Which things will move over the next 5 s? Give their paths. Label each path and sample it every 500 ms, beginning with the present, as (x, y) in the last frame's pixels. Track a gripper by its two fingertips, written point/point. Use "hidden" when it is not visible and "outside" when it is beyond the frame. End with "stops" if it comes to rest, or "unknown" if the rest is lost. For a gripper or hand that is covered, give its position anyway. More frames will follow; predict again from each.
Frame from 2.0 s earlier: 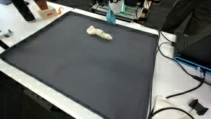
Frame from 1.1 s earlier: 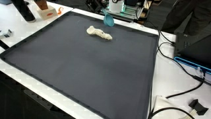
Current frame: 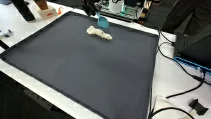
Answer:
blue measuring scoop: (102, 21) (100, 21) (100, 19) (103, 14) (106, 8) (105, 3) (103, 1) (101, 0) (101, 1) (98, 8) (95, 14)
gripper: (96, 16)/(99, 12) (94, 17)/(97, 13) (94, 14)/(97, 10) (96, 8)/(100, 4) (99, 0)/outside outside outside outside outside outside (89, 5)/(95, 5)

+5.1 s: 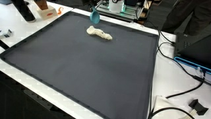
blue measuring scoop: (95, 16) (97, 16) (99, 19) (98, 23) (96, 26) (95, 28) (95, 30) stops
gripper: (90, 7)/(95, 6) (92, 9)/(96, 6) (94, 14)/(98, 10) (93, 19)/(96, 15) (91, 22)/(94, 18) (90, 25)/(92, 22) (90, 26)/(91, 23) stops

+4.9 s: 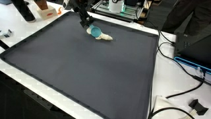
blue measuring scoop: (95, 31) (98, 29) (100, 26) (102, 21) (102, 13) (104, 7) (105, 2) (105, 1) hidden hidden hidden
gripper: (90, 27)/(91, 24) (92, 24)/(94, 22) (95, 20)/(99, 19) (97, 14)/(102, 13) (98, 4)/(104, 5) outside outside outside outside outside outside

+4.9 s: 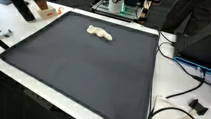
blue measuring scoop: hidden hidden (80, 2) (81, 6) (82, 10) (82, 12) (82, 12) (82, 13) (85, 17) (89, 22) (93, 26)
gripper: outside outside/(86, 0) outside/(86, 6) (85, 2)/(86, 11) (86, 7)/(88, 15) (88, 9)/(90, 17) (87, 9)/(89, 18) (87, 8)/(90, 17) (89, 9)/(94, 18) (92, 11)/(99, 18) (93, 14)/(100, 18)

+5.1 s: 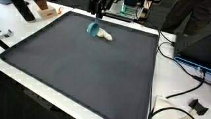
blue measuring scoop: (94, 27) (100, 24) (106, 20) (107, 22) (108, 25) (109, 29) (107, 31) (103, 32) (100, 34) (97, 29) (95, 23)
gripper: (93, 16)/(100, 19) (107, 20)/(114, 20) (102, 11)/(108, 8) (101, 15)/(106, 12) (103, 19)/(108, 15) (104, 23)/(109, 19) (103, 28)/(107, 24) (100, 30)/(103, 26) (95, 28)/(98, 25) (94, 25)/(96, 21) (90, 18)/(91, 14)

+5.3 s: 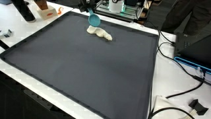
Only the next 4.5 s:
blue measuring scoop: (94, 19) (101, 11) (107, 8) (106, 6) (105, 4) (105, 4) (106, 6) (109, 9) (109, 17) (106, 25)
gripper: (89, 13)/(91, 9) (95, 5)/(97, 1) (101, 1)/outside outside outside outside outside (103, 3)/outside (103, 13)/(106, 8) (101, 21)/(103, 18)

